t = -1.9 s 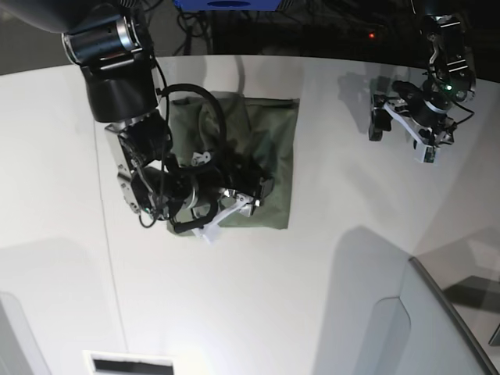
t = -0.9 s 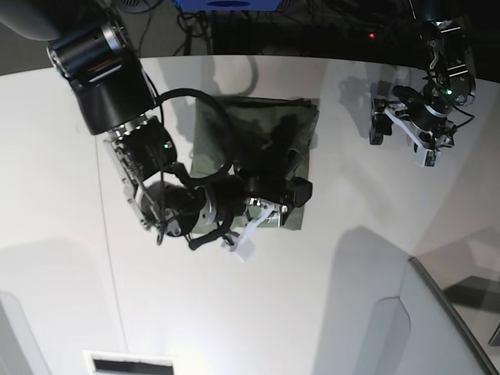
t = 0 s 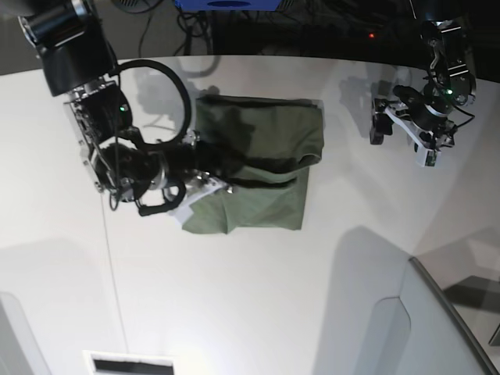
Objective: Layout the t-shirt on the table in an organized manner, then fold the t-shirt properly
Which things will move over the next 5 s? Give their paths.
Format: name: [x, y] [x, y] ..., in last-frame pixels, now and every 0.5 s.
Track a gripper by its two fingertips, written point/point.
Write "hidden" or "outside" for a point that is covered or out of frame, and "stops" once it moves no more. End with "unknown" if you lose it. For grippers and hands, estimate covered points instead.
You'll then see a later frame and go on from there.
robot's left gripper: [415, 150]/[375, 143] [415, 150]/[375, 143] [415, 150]/[375, 143] [415, 150]/[375, 143] [415, 148]/[375, 142] [421, 130]/[382, 118] [436, 126]/[400, 113] [406, 149]/[366, 133] [288, 167]/[250, 135] [298, 137]/[263, 108] [288, 165]/[251, 129]
robot's right gripper: [245, 166]/[234, 160] [225, 153]/[224, 152] [222, 181]/[222, 181] [253, 218]/[252, 217] [276, 224]/[276, 224] [256, 147]/[255, 147] [314, 114]/[299, 123] [273, 124]/[272, 124] [221, 142]/[220, 142] [203, 118]/[202, 118] [176, 151]/[176, 151]

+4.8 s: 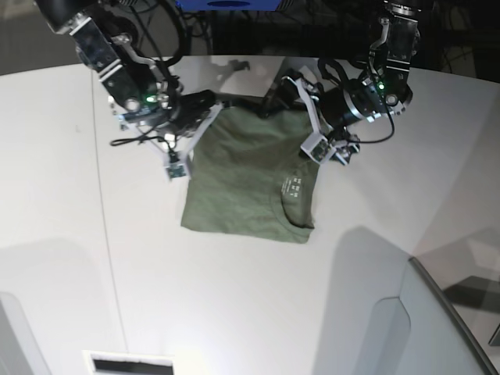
green t-shirt: [252, 170] [260, 176] [267, 183] [274, 189] [263, 203] [261, 206] [262, 205] [265, 203] [253, 192] [228, 176] [227, 176]
robot's left gripper: [300, 153]/[264, 119] [278, 144]/[241, 110] [295, 123]/[261, 92] [331, 180]/[297, 151] [305, 220]/[272, 190] [327, 195]/[295, 156] [374, 117]/[340, 84] [403, 123]/[367, 97] [390, 163]/[353, 144] [391, 166]/[354, 149] [382, 168]/[344, 151]
robot's right gripper: [200, 131]/[199, 131] [157, 148]/[156, 148] [157, 148]/[156, 148] [158, 148]/[157, 148] [158, 150]/[157, 150] [159, 210]/[158, 210] [209, 230]/[208, 230] [207, 225]/[207, 225] [205, 195]/[204, 195] [171, 158]/[170, 158] [167, 173]/[166, 173]

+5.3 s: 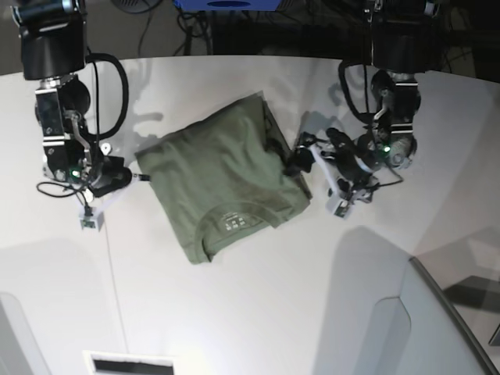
green t-shirt: [227, 176] [216, 182] [212, 185] [209, 187] [211, 186] [211, 186] [212, 185] stops
robot's left gripper: [330, 193]/[291, 175] [290, 219]/[252, 199] [270, 230]/[233, 210] [291, 275]/[252, 252] [299, 262]/[256, 237] [254, 196]/[215, 166] [289, 159]/[253, 129] [307, 183]/[268, 152] [277, 209]/[236, 184] [250, 214]/[249, 214] [250, 201]/[249, 201]
robot's right gripper: [123, 186]/[122, 186] [127, 176]/[126, 176] [155, 141]/[154, 141] [162, 137]/[162, 137] [144, 164]/[144, 164] [165, 172]/[164, 172] [159, 163]/[159, 163] [165, 182]/[165, 182] [164, 184]/[163, 184] [162, 180]/[161, 180] [161, 176]/[160, 176]

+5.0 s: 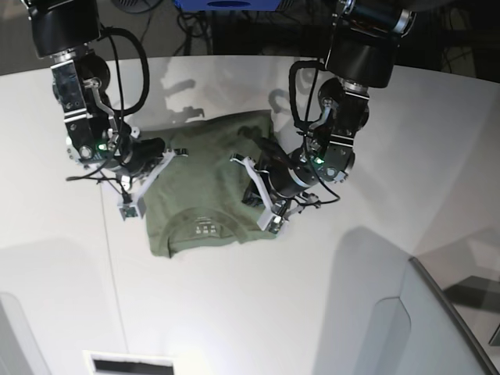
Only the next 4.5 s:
robot's left gripper: [250, 201]/[249, 201] [273, 184]/[273, 184] [264, 186]/[263, 185] [302, 137]/[302, 137] [288, 165]/[288, 165] [283, 184]/[283, 184] [292, 187]/[292, 186] [365, 138]/[365, 138] [347, 29]/[347, 29] outside
robot's right gripper: [161, 176]/[160, 176] [161, 176]/[161, 176] [166, 184]/[166, 184] [131, 153]/[131, 153] [148, 149]/[147, 149] [157, 137]/[156, 137] [135, 143]/[135, 143] [83, 144]/[82, 144] [100, 24]/[99, 24] outside

